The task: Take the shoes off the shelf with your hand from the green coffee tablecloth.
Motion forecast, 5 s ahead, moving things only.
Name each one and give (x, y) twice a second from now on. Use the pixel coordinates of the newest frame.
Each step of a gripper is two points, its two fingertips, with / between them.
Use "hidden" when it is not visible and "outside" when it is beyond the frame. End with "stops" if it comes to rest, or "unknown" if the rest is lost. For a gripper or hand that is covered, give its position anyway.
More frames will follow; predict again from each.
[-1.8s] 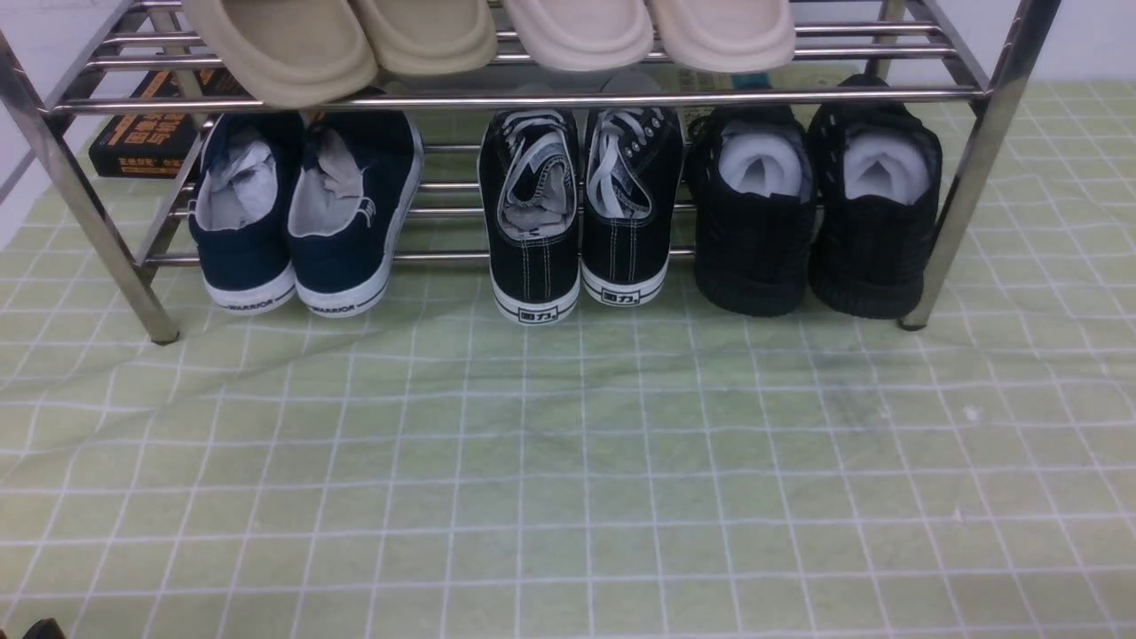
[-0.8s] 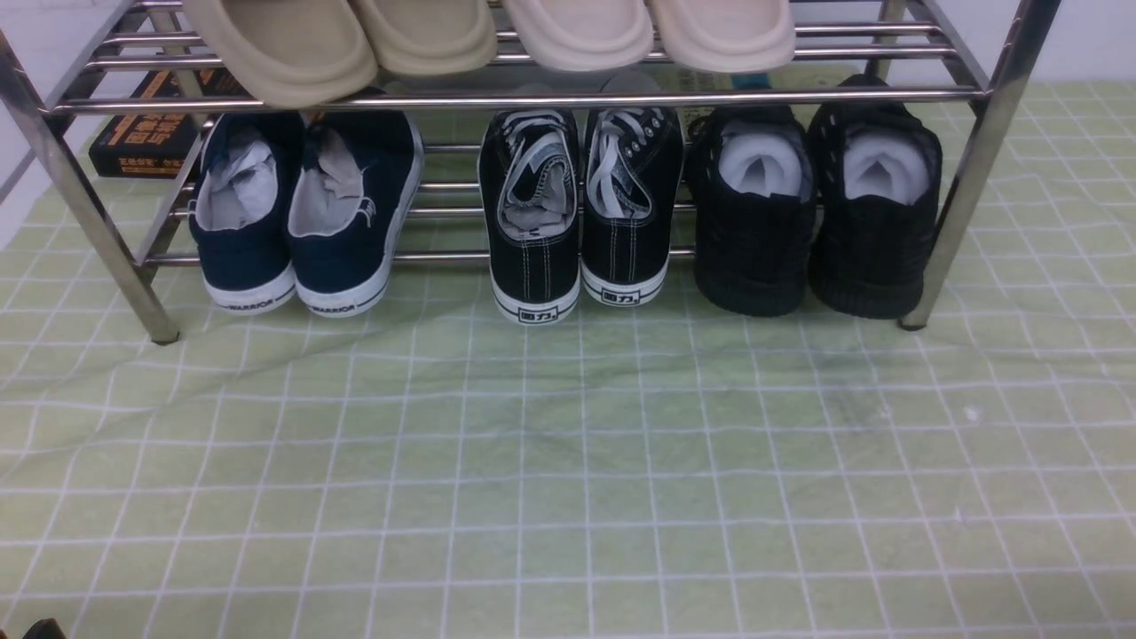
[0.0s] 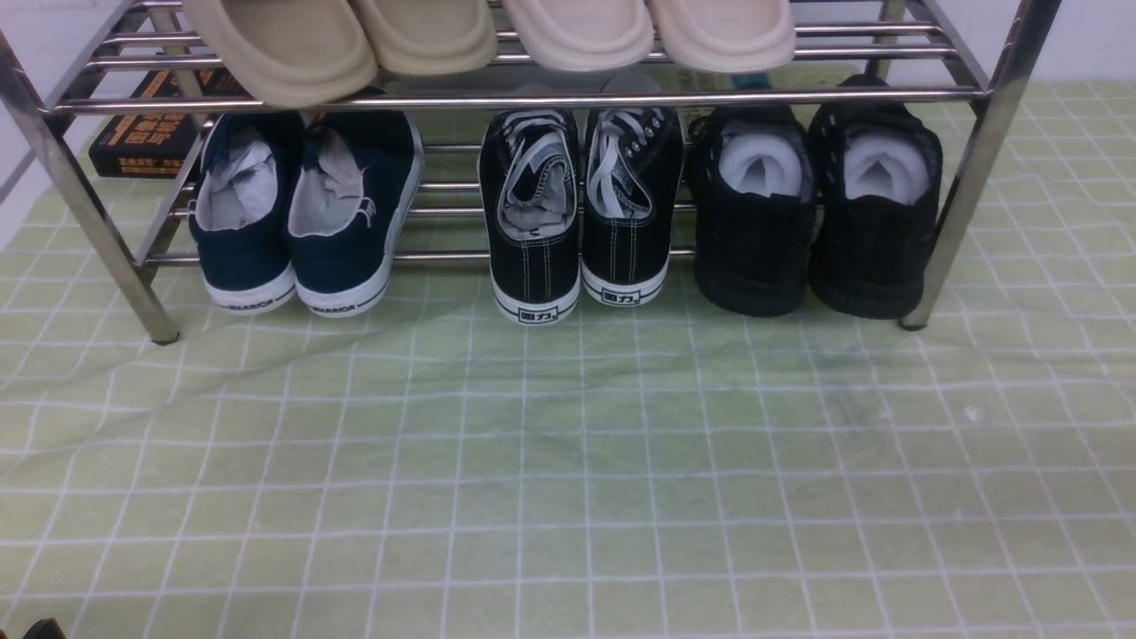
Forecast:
black knit sneaker: (753, 206) (753, 206) (753, 206) (753, 206) (753, 206) (763, 210) (796, 248) (845, 284) (845, 447) (811, 454) (801, 460)
black knit sneaker: (873, 202) (873, 202) (873, 202) (873, 202) (873, 202) (878, 207) (923, 225) (1010, 264) (1001, 433) (951, 437) (934, 443)
robot's right gripper: outside (1125, 473)/(1129, 473) (894, 288)/(901, 287) (811, 173)/(865, 170) (786, 189)/(854, 184) (817, 199)/(822, 199) (866, 199)/(872, 199) (931, 248)/(938, 247) (967, 430)/(974, 429) (896, 426)/(902, 425) (862, 432)/(868, 431)

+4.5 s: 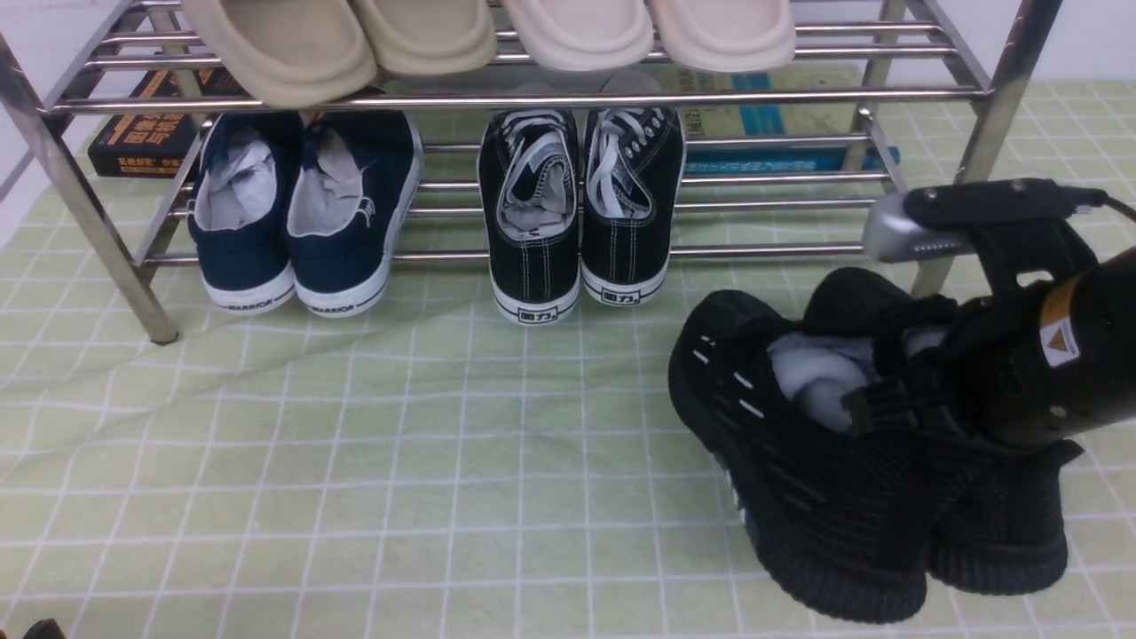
black knit sneaker: (811, 454) (801, 460) (790, 465) (773, 488) (765, 495) stops
black knit sneaker: (951, 437) (934, 443) (916, 449) (905, 477) (902, 486) stops
robot's right gripper: (896, 426)/(902, 425) (862, 432)/(868, 431) (859, 437)/(865, 436) (849, 472)/(868, 470) (892, 415)/(960, 397) outside (1099, 413)/(1100, 412) (1066, 432)/(1068, 431) (1104, 451)/(1107, 450) outside outside

